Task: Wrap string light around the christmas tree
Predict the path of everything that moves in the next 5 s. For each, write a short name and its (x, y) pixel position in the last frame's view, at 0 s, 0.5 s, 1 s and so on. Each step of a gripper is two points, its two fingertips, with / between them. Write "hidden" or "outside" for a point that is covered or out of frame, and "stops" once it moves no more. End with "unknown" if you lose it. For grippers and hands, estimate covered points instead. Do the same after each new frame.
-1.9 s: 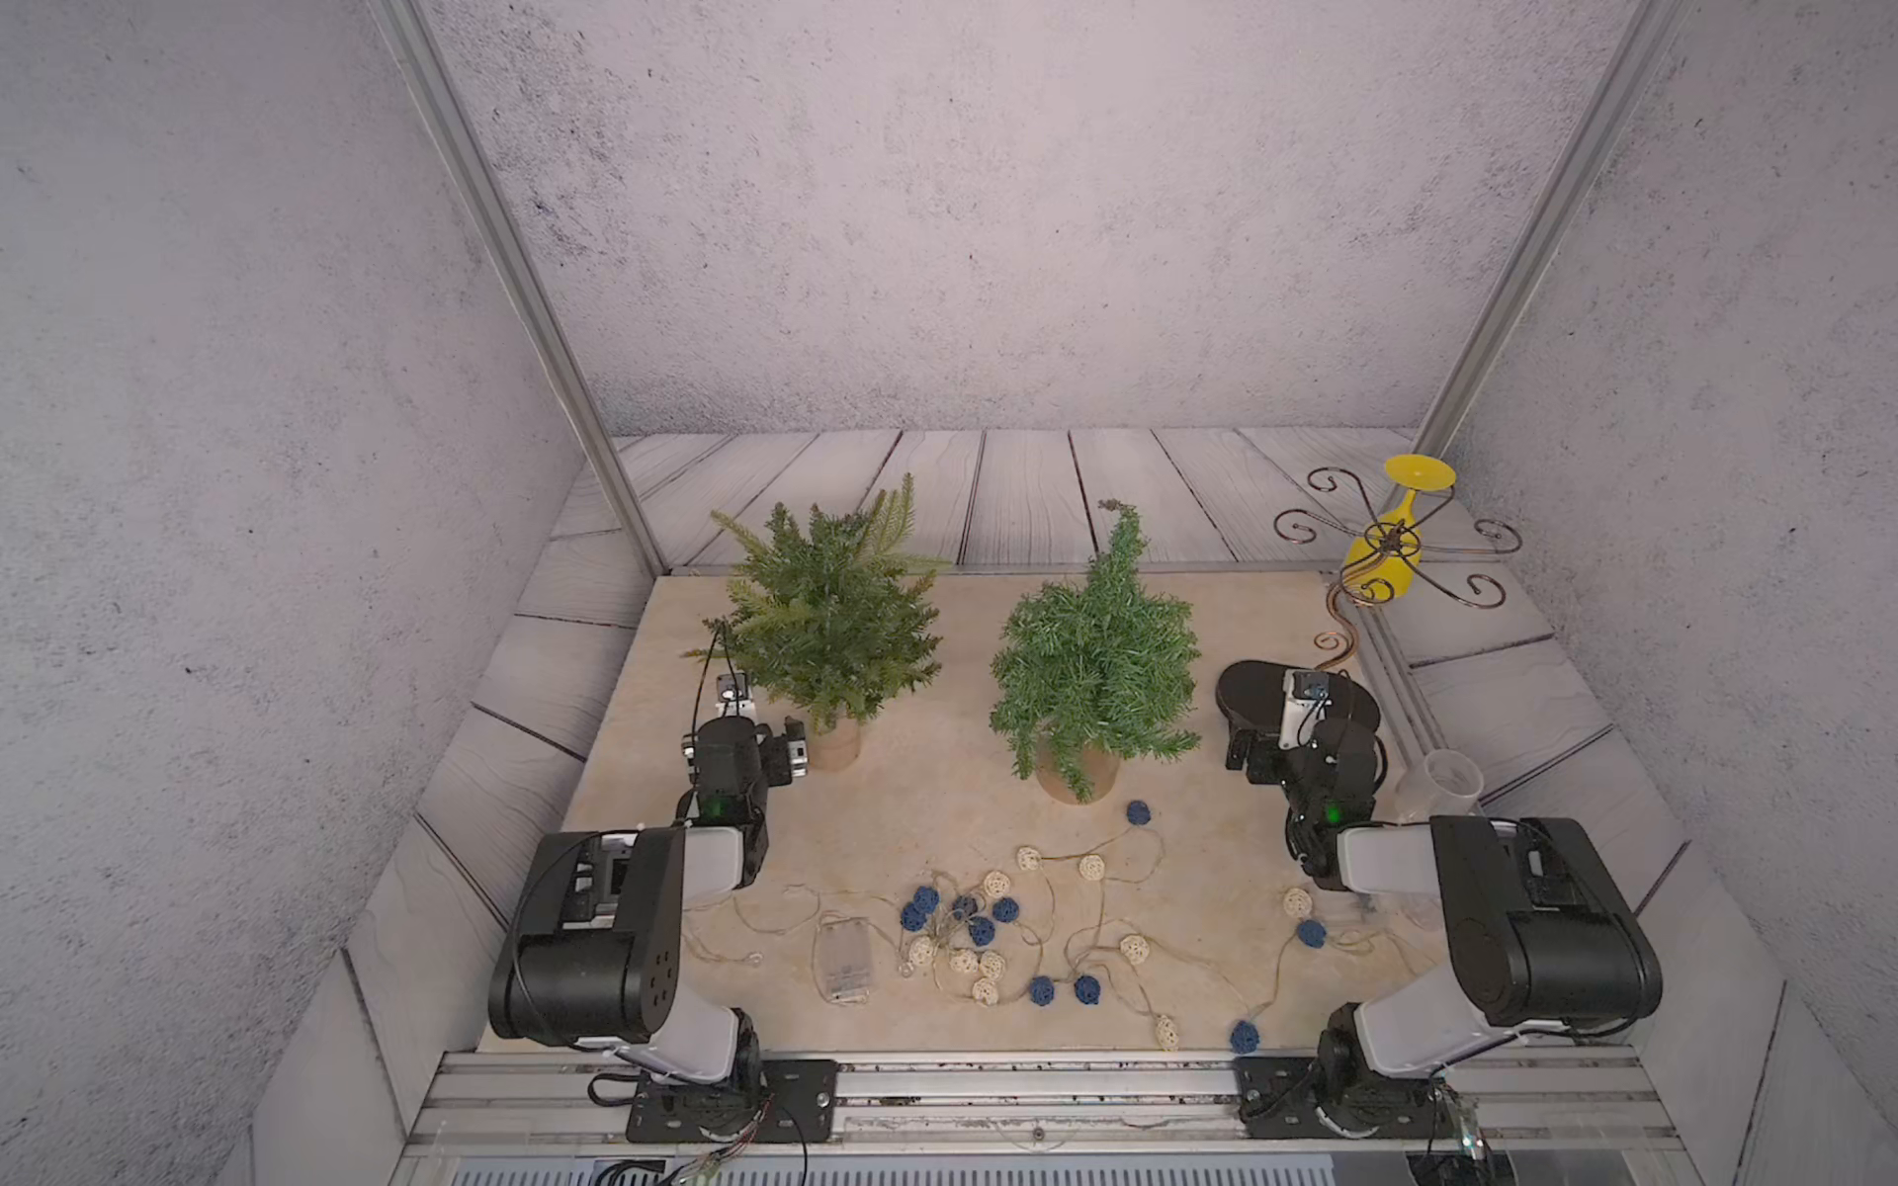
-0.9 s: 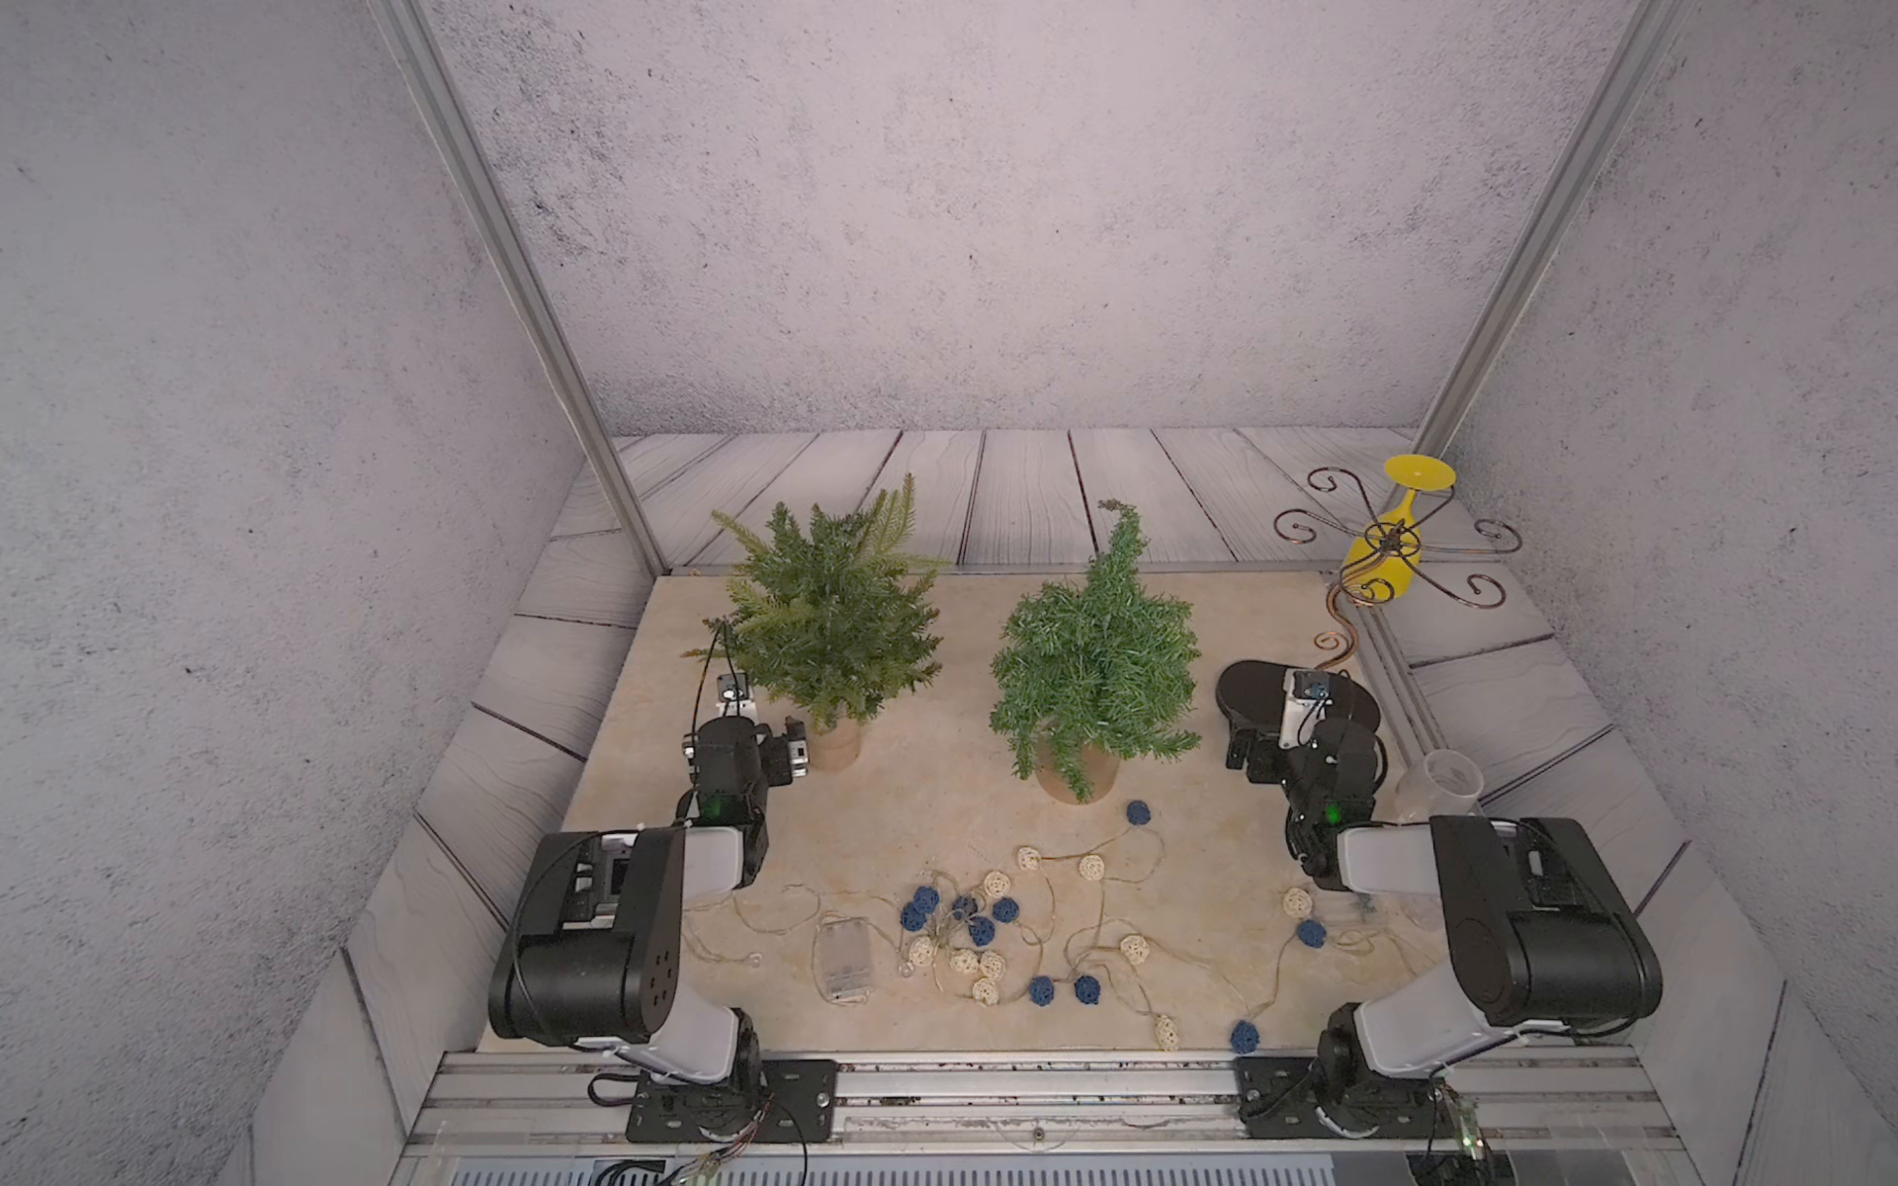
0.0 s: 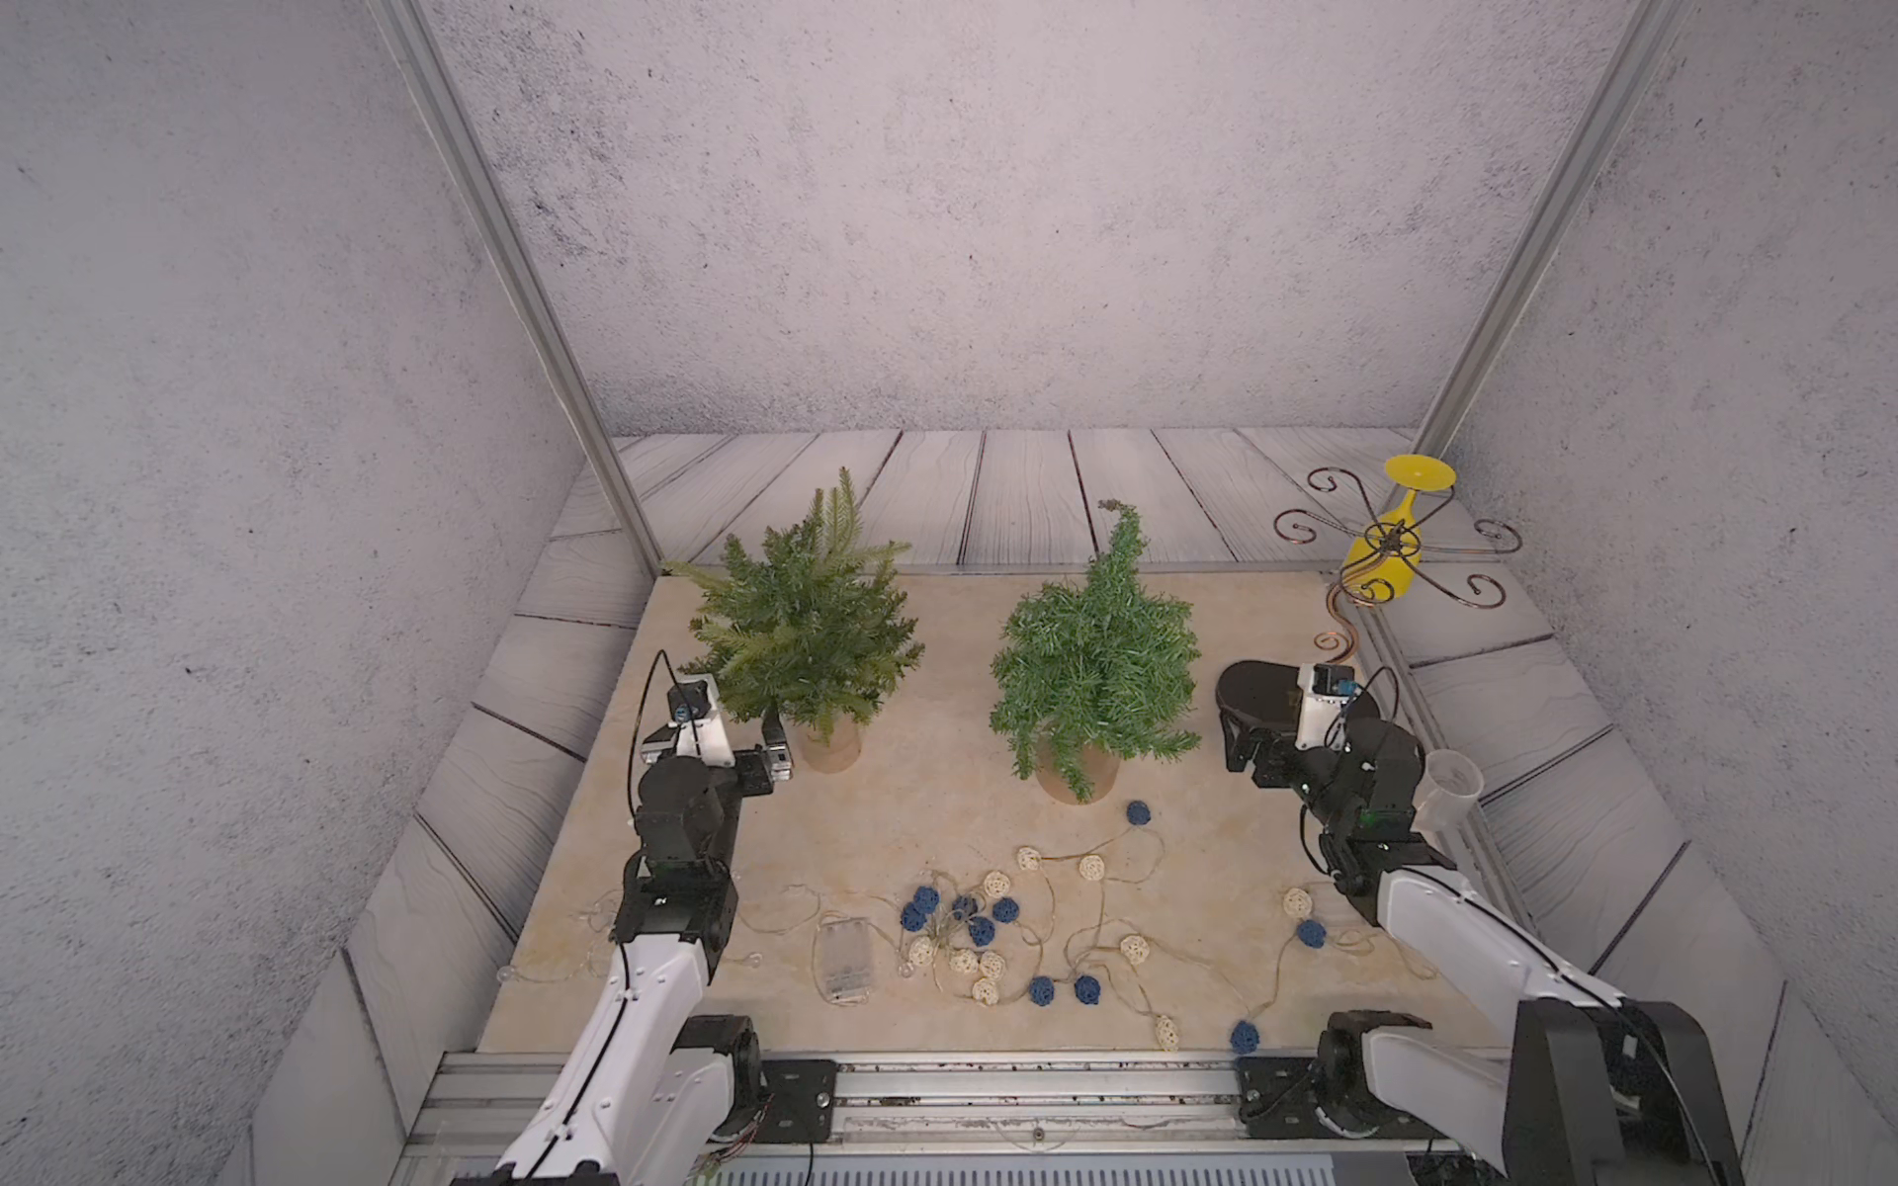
string light with blue and cream balls: (1180, 931) (1180, 931) (1180, 931) (1180, 931) (1180, 931) (1180, 931) (1180, 931) (1174, 927) (1163, 914) (1152, 909) (1147, 898)
robot's left gripper: (689, 714)/(772, 704) (676, 751)/(751, 722) (807, 755)/(859, 758) (897, 794)/(943, 816) (944, 810)/(985, 839) (969, 822)/(1006, 855) (977, 821)/(1013, 856) (980, 822)/(1016, 857) (1041, 830)/(1075, 887) (1081, 834)/(1115, 895) (1098, 836)/(1099, 837)
robot's right gripper: (1226, 712)/(1294, 715) (1228, 728)/(1280, 756) (1175, 814)/(1231, 832) (1161, 914)/(1206, 921) (1172, 961)/(1196, 961) (1171, 944)/(1190, 944) (1169, 936)/(1190, 937) (1176, 952)/(1178, 952) (1175, 859)/(1176, 859) stops

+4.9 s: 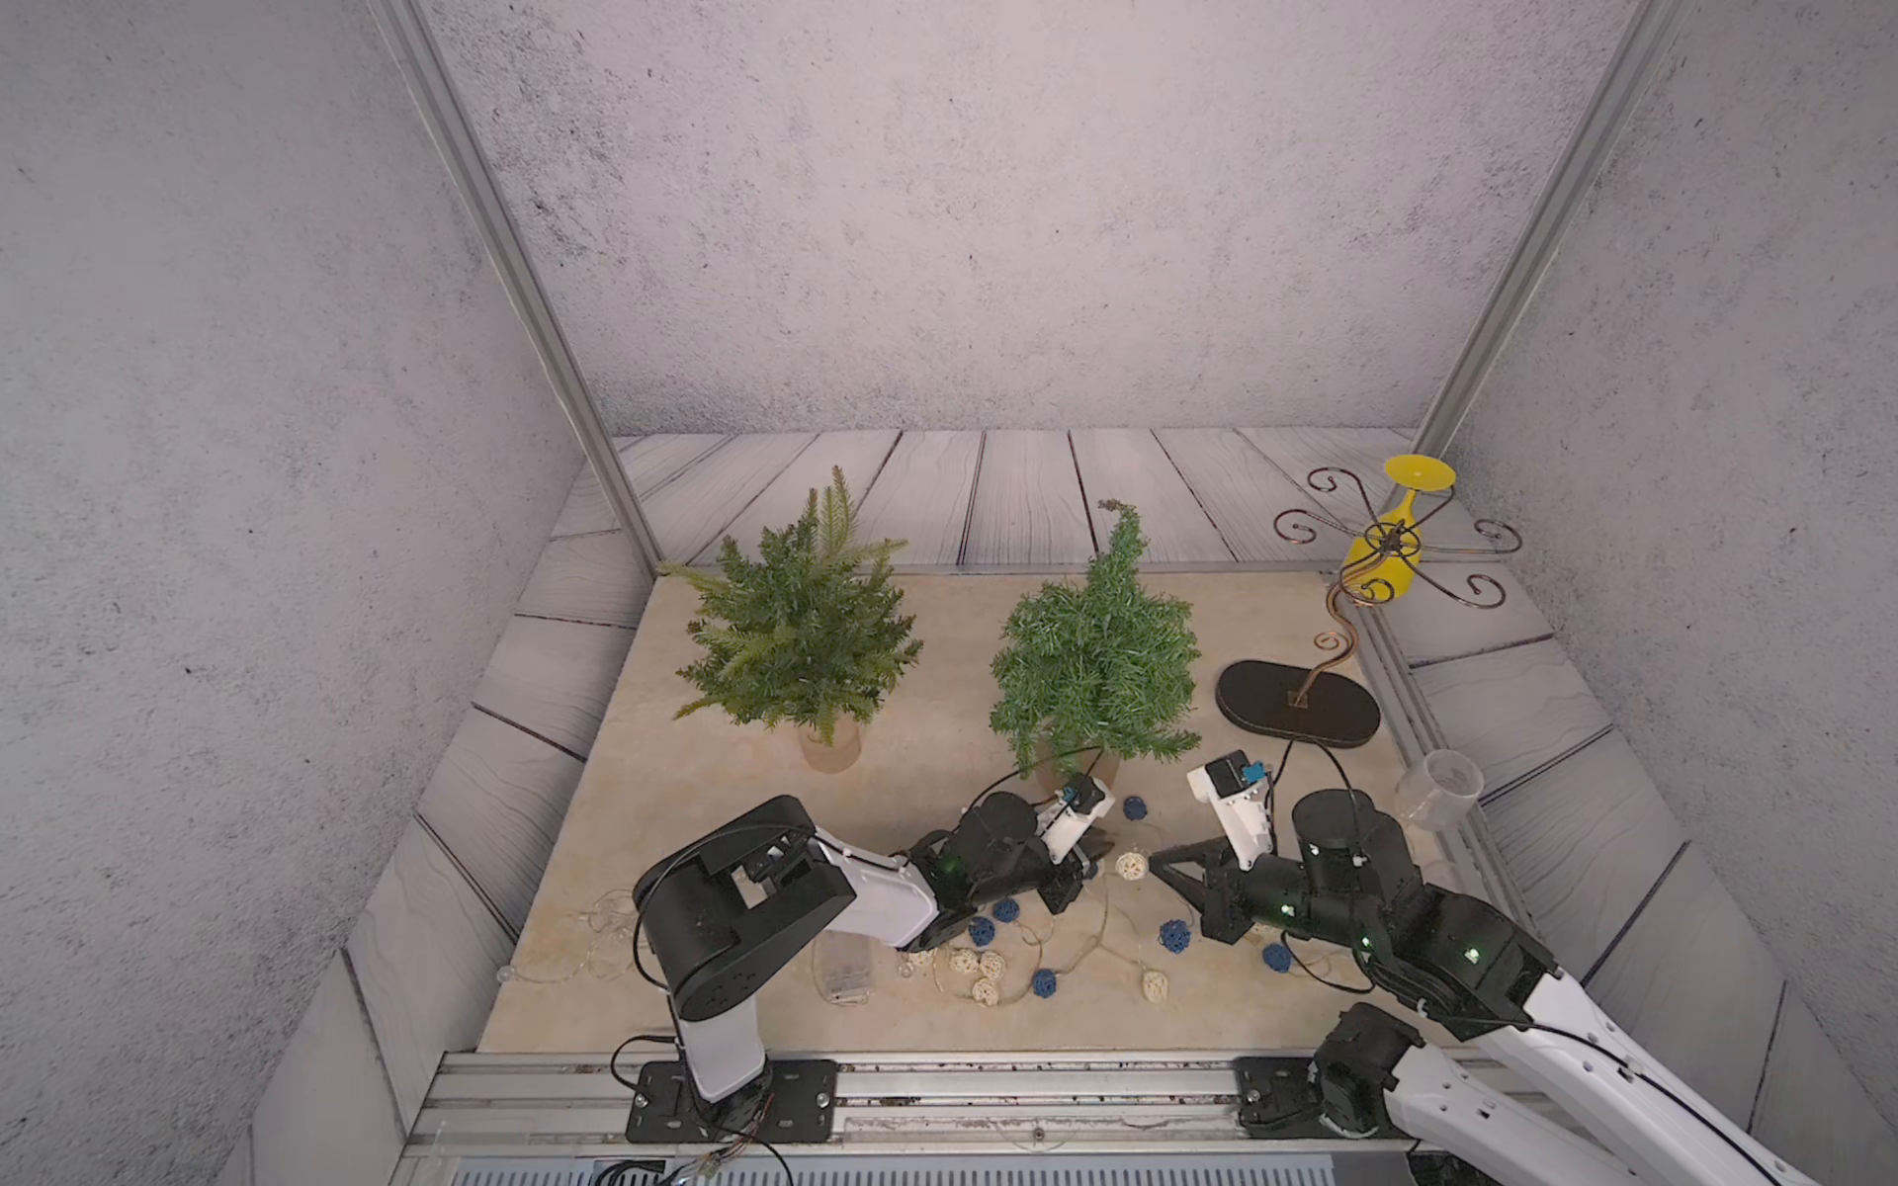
string light with blue and cream balls: (1148, 904) (1143, 872) (1132, 847) (1124, 840) (1119, 839) (1116, 845) (1093, 845) (1062, 837) (1052, 829) (1053, 808) (1066, 765)
robot's left gripper: (1106, 835)/(1113, 845) (1051, 760)/(1052, 762) (1029, 774)/(1030, 775) (986, 769)/(1029, 805) (1049, 776)/(1093, 822) (1082, 757)/(1119, 797) (1077, 757)/(1078, 758) (1048, 710)/(1049, 711) (1034, 718)/(1035, 719) (1013, 666)/(1014, 668) (1045, 585)/(1046, 587)
robot's right gripper: (1153, 861)/(1153, 860) (1168, 781)/(1169, 781) (1111, 712)/(1112, 712) (1076, 704)/(1077, 703) (1060, 715)/(1060, 714) (1046, 728)/(1047, 727) (1098, 777)/(1128, 755) (1137, 842)/(1180, 825) (1091, 822)/(1099, 817) (1141, 742)/(1142, 741) (1184, 682)/(1186, 682)

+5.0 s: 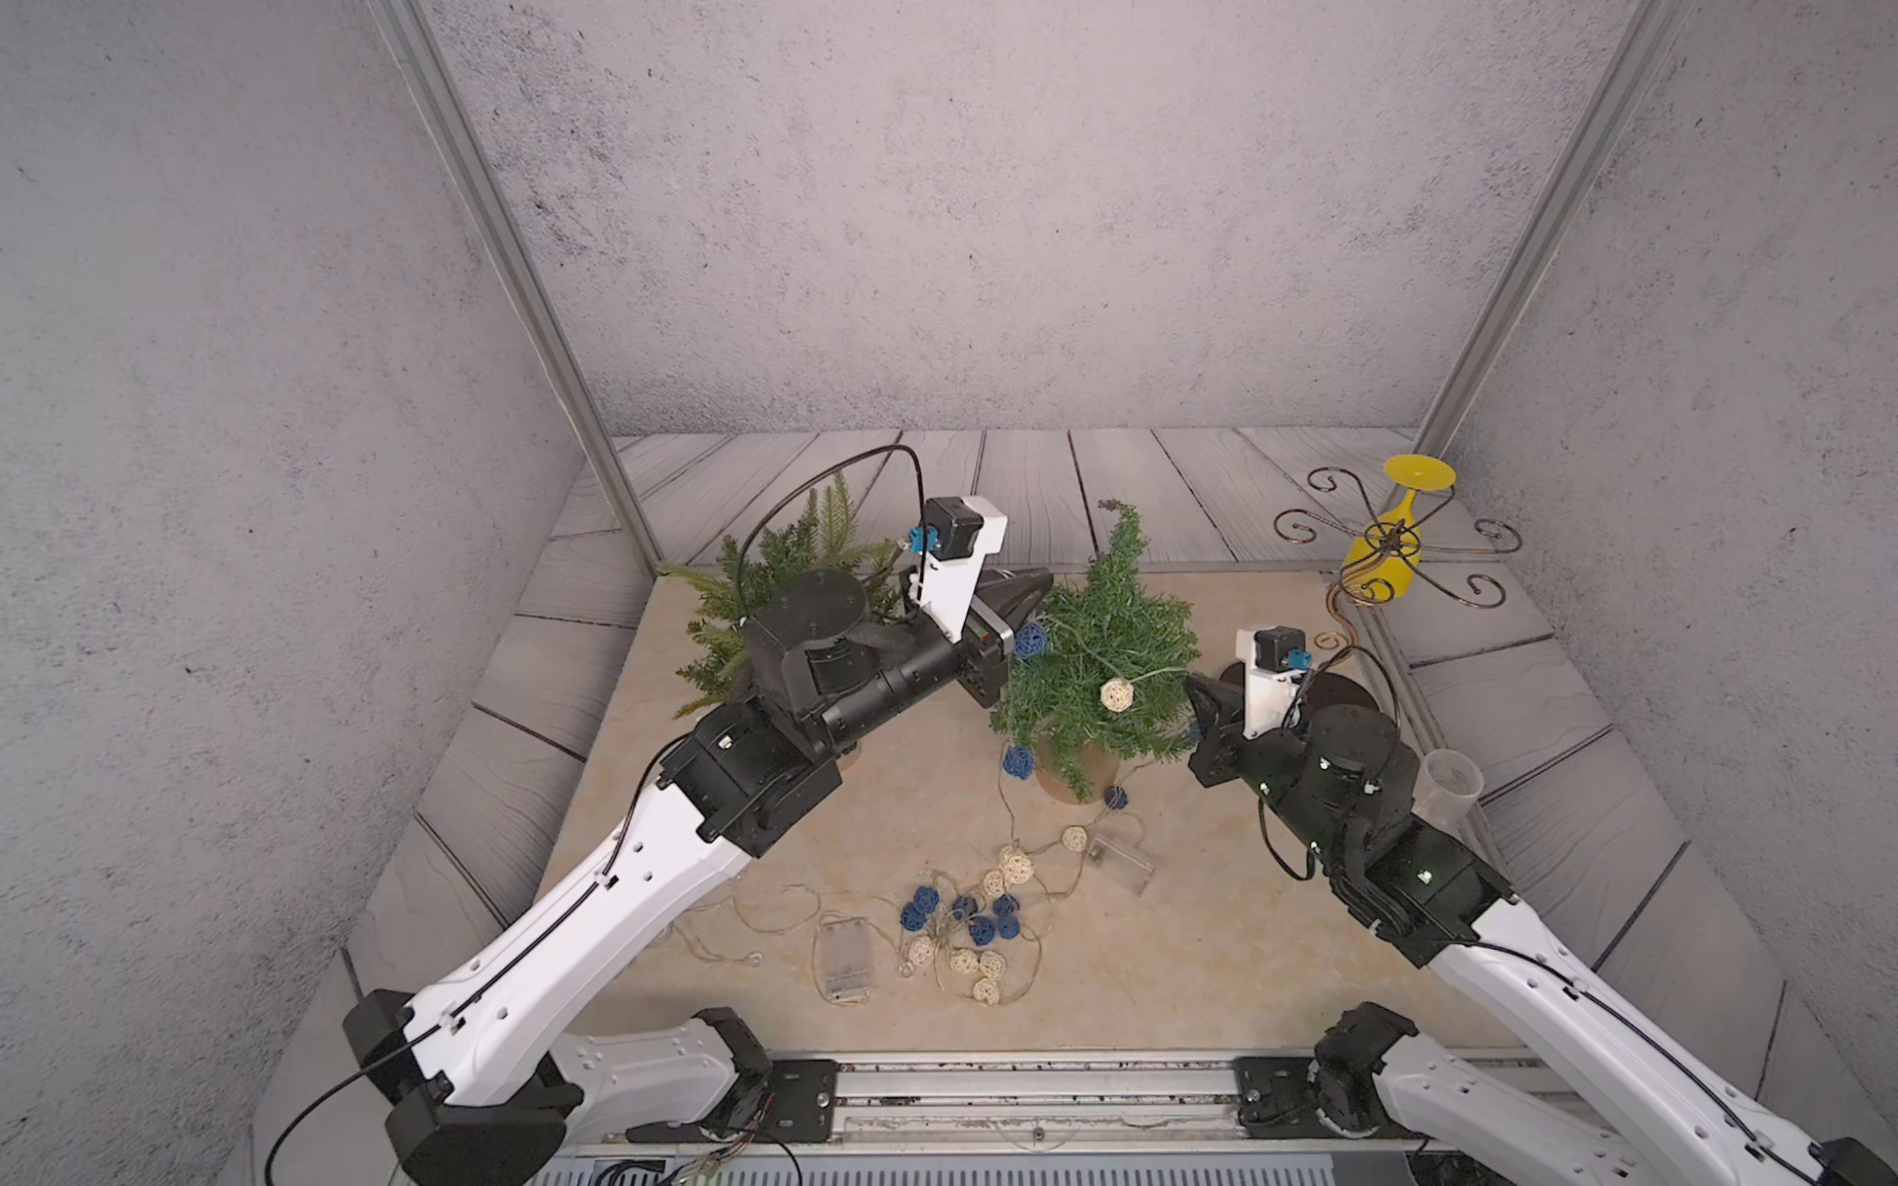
string light with blue and cream balls: (1068, 762) (1078, 731) (1086, 720) (1088, 716) (1087, 713) (1085, 712) (1085, 709) (1088, 709) (1085, 713) stops
robot's left gripper: (1047, 577)/(1048, 578) (1087, 493)/(1088, 494) (1102, 435)/(1103, 437) (1112, 437)/(1113, 438) (1107, 419)/(1109, 420) (1072, 489)/(1076, 492) (1076, 466)/(1077, 467) (1087, 462)/(1089, 463) (1112, 486)/(1114, 487) (1063, 475)/(1064, 476) (1067, 485)/(1068, 486)
robot's right gripper: (1191, 679)/(1192, 679) (1200, 646)/(1203, 646) (1178, 615)/(1223, 609) (1143, 516)/(1173, 492) (1105, 503)/(1106, 502) (1135, 461)/(1136, 461) (1141, 443)/(1142, 443) (1158, 464)/(1159, 463) (1184, 489)/(1185, 488) (1230, 519)/(1255, 516) (1208, 616)/(1234, 614)

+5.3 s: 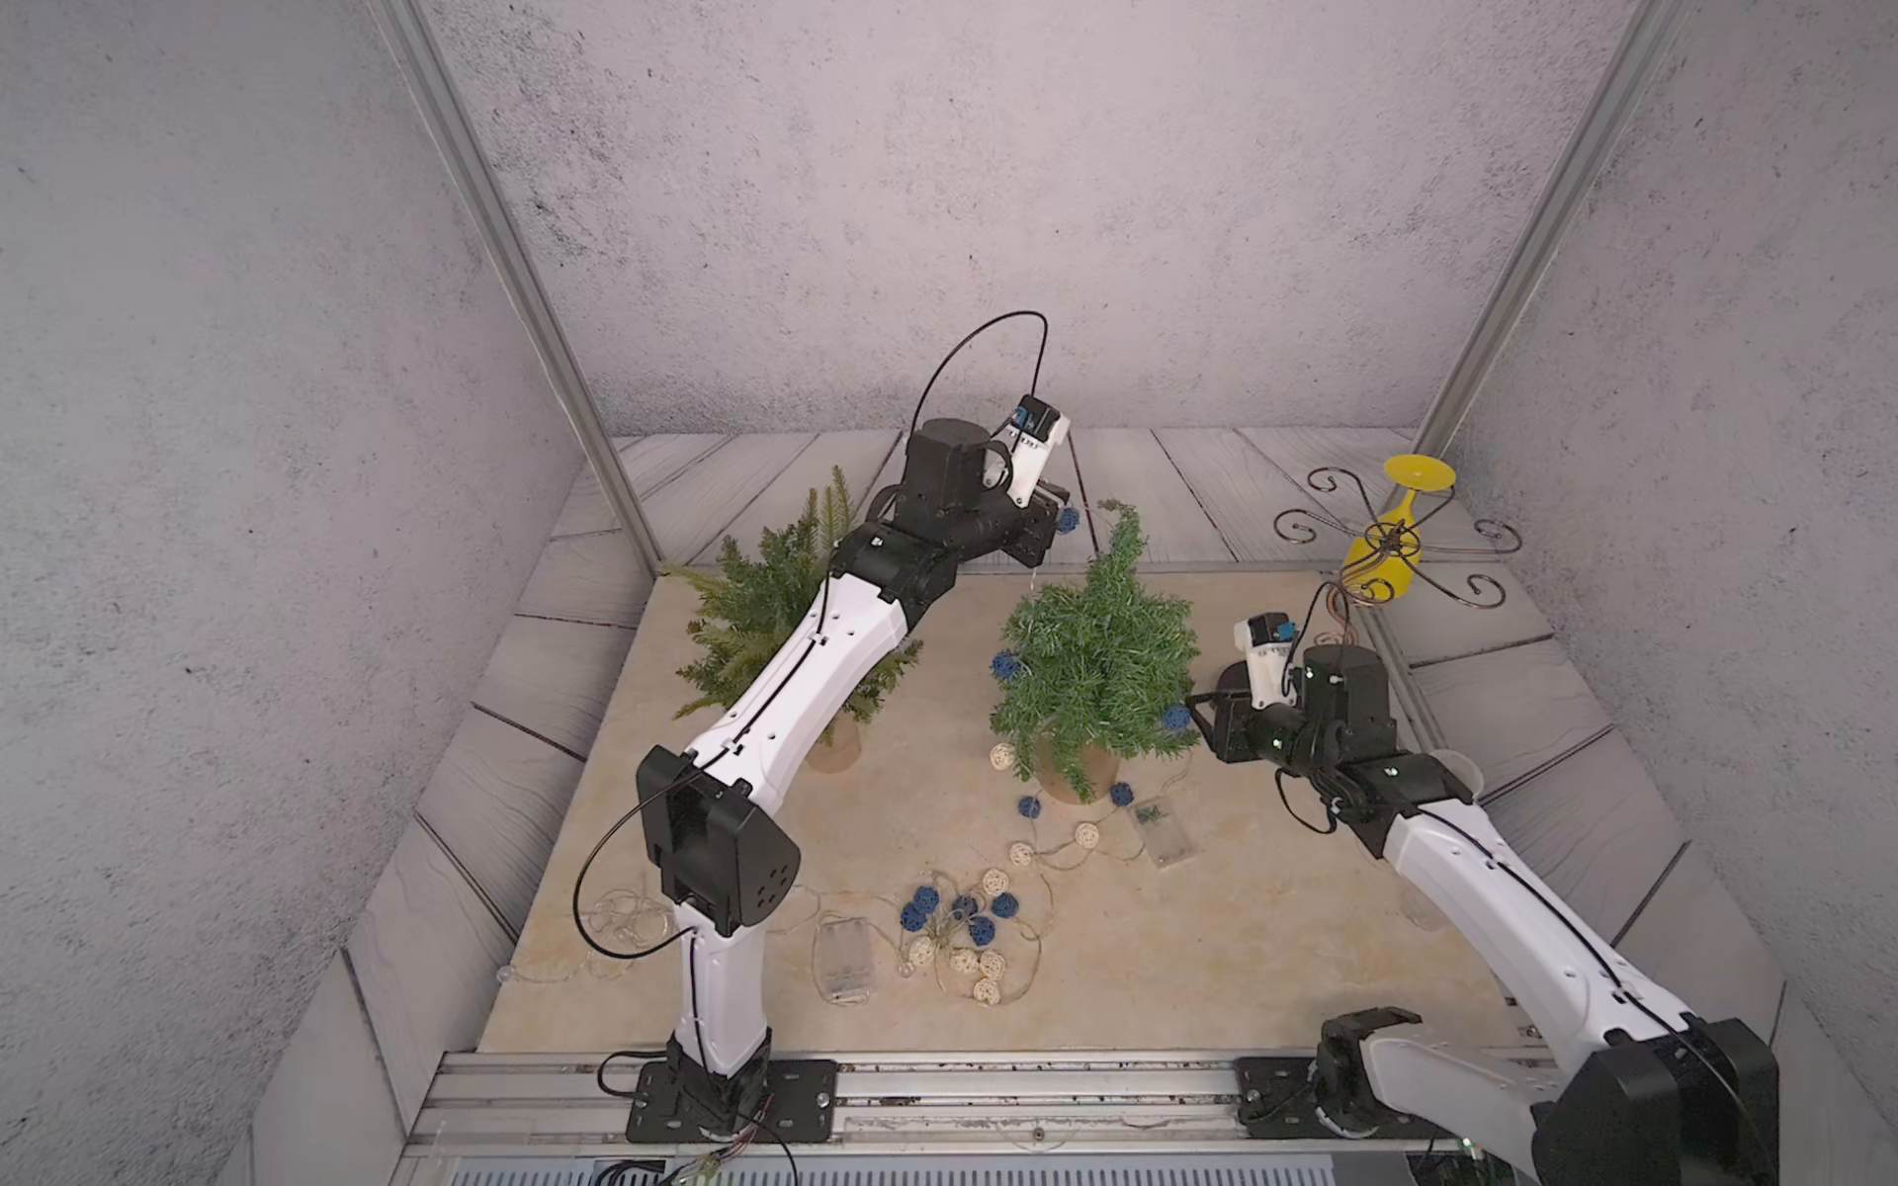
robot's left gripper: (1066, 494)/(1067, 495) (1065, 495)/(1067, 495) (1061, 495)/(1063, 495) (1057, 494)/(1057, 494) (1028, 498)/(1029, 499) (988, 516)/(989, 516) (992, 558)/(993, 558) (984, 557)/(985, 557) (994, 571)/(995, 571) stops
robot's right gripper: (1188, 701)/(1210, 700) (1189, 732)/(1208, 731) (1166, 723)/(1175, 722) (1198, 707)/(1198, 707) (1226, 654)/(1226, 654) (1197, 673)/(1197, 673) (1194, 672)/(1198, 674) (1197, 708)/(1230, 718) (1108, 821)/(1142, 808) (1057, 826)/(1091, 803) (1056, 786)/(1066, 779)

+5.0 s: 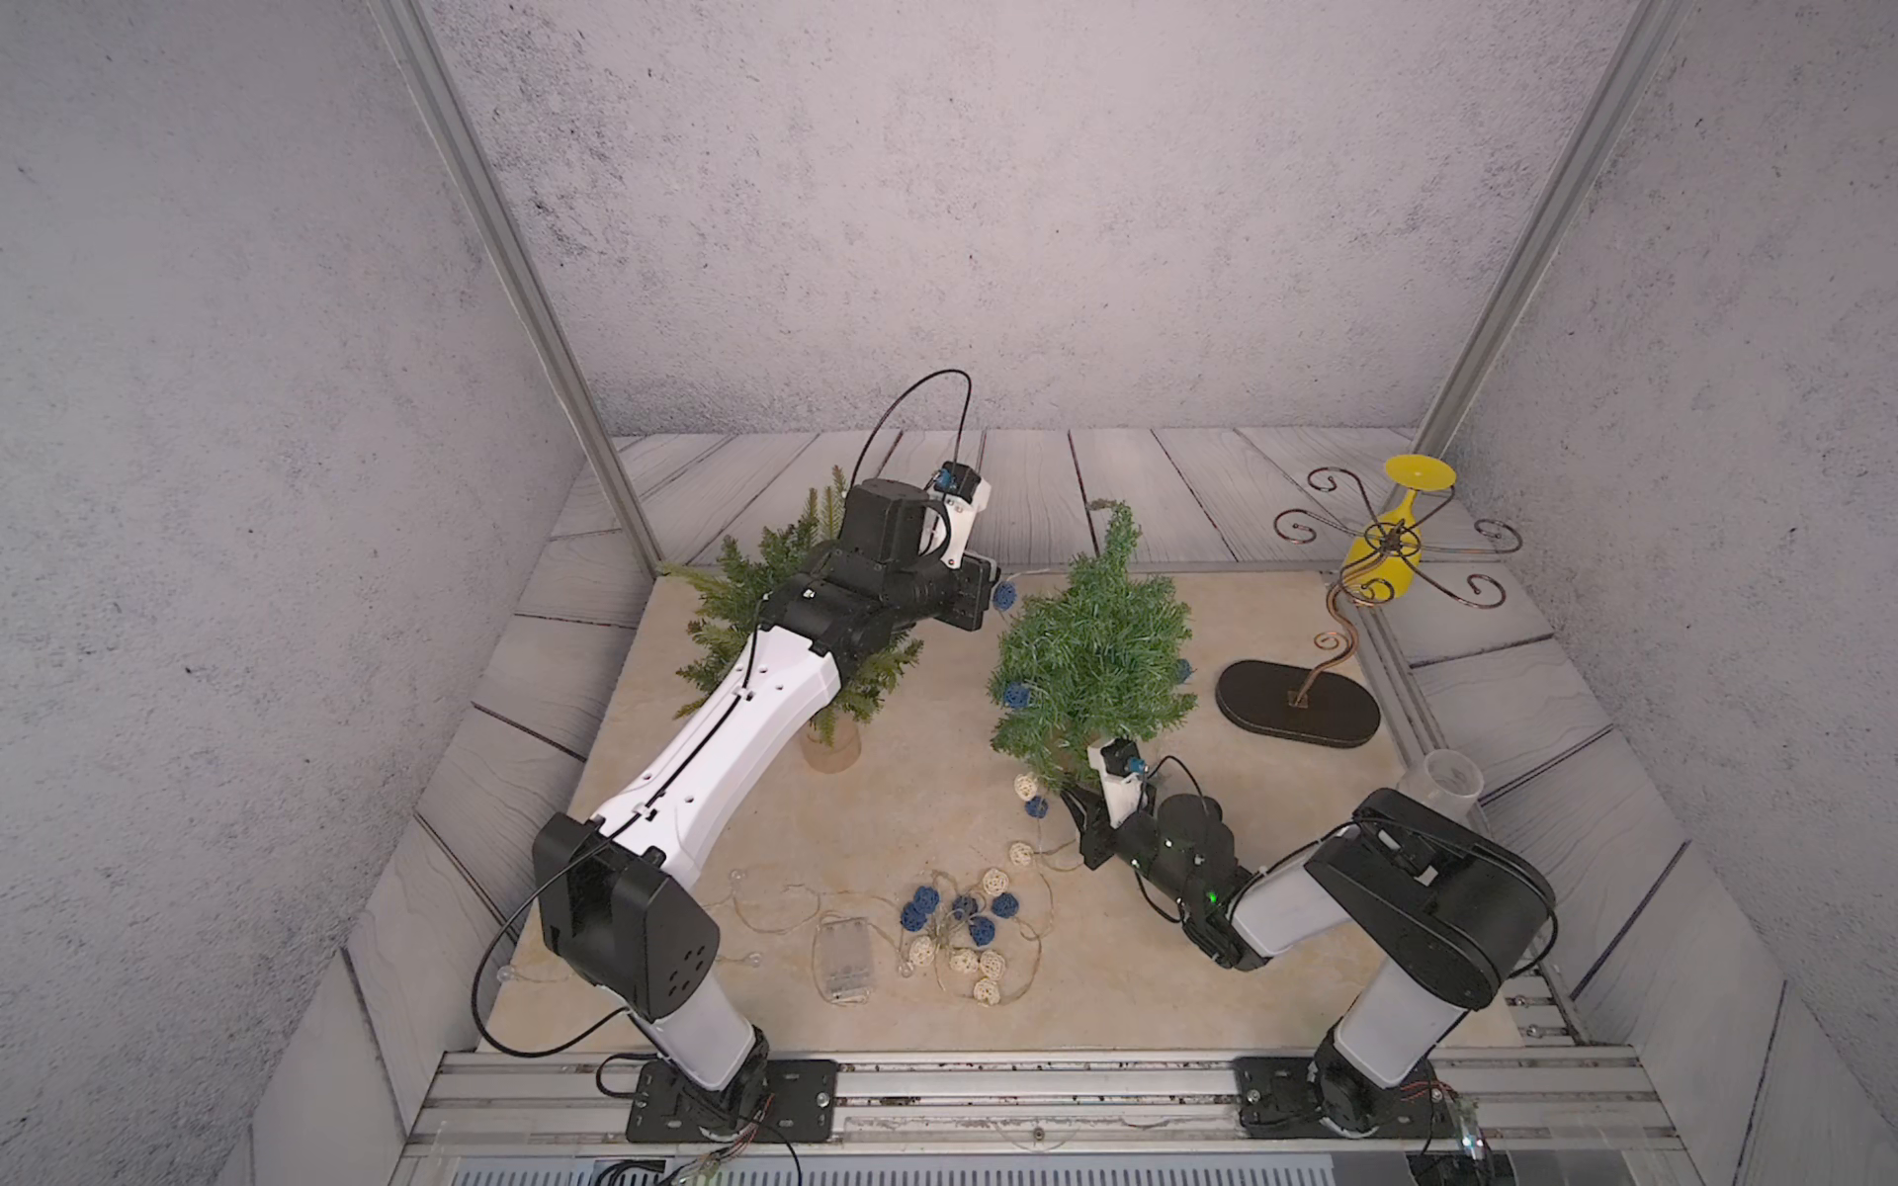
string light with blue and cream balls: (1071, 741) (1069, 752) (1064, 758) (1062, 766) (1065, 769) (1064, 773) (1061, 771) (1060, 771) stops
robot's left gripper: (996, 572)/(997, 572) (982, 567)/(983, 567) (973, 583)/(974, 584) (971, 592)/(972, 593) stops
robot's right gripper: (1058, 784)/(1064, 780) (1055, 810)/(1055, 809) (1025, 825)/(1026, 824) (1051, 829)/(1052, 828) (1058, 826)/(1058, 825) (1064, 835)/(1104, 796) (1045, 770)/(1071, 751) (1032, 742)/(1051, 731) (1026, 733)/(1027, 733) (1011, 765)/(1012, 765) (1023, 786)/(1023, 785)

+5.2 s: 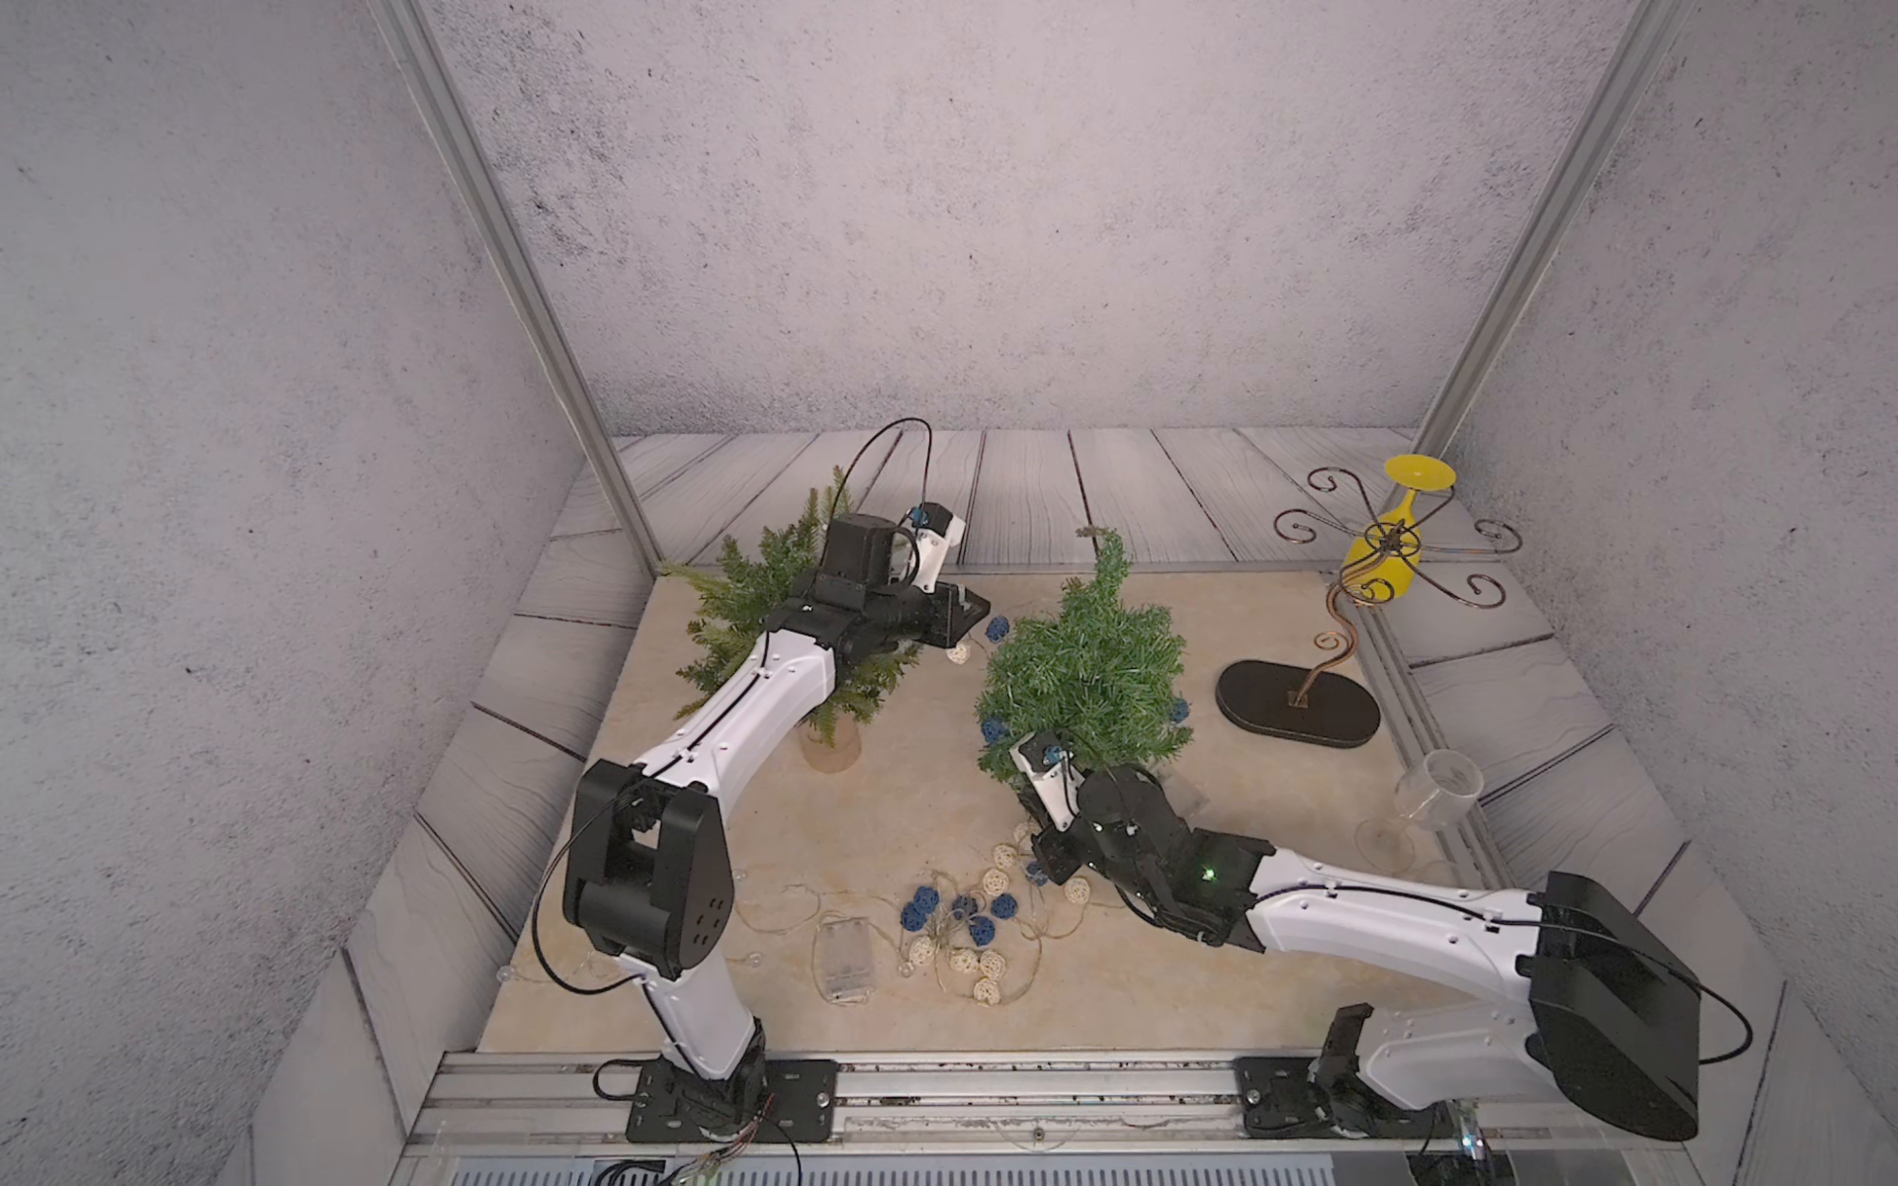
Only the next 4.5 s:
string light with blue and cream balls: (1044, 777) (1045, 788) (1047, 798) (1047, 801) (1040, 803) (1045, 817) stops
bright green christmas tree: (1082, 682) (1084, 687) (1085, 693) (1085, 694) (1081, 694) (1086, 703) (1105, 720) stops
robot's left gripper: (983, 604)/(989, 606) (941, 581)/(983, 591) (983, 699)/(1013, 715) (1004, 713)/(1010, 716) (950, 707)/(951, 707) (971, 750)/(971, 750) (1005, 753)/(1005, 753) (994, 743)/(1035, 761) (1008, 600)/(1074, 639) (1110, 629)/(1154, 680)
robot's right gripper: (1023, 795)/(1023, 795) (1025, 788)/(1026, 787) (1023, 788)/(1024, 787) (1019, 790)/(1020, 789) (1003, 782)/(1004, 781) (1036, 805)/(1037, 804) (1069, 814)/(1070, 813) (1074, 798)/(1075, 797) (1062, 800)/(1063, 800) (1059, 802)/(1060, 802)

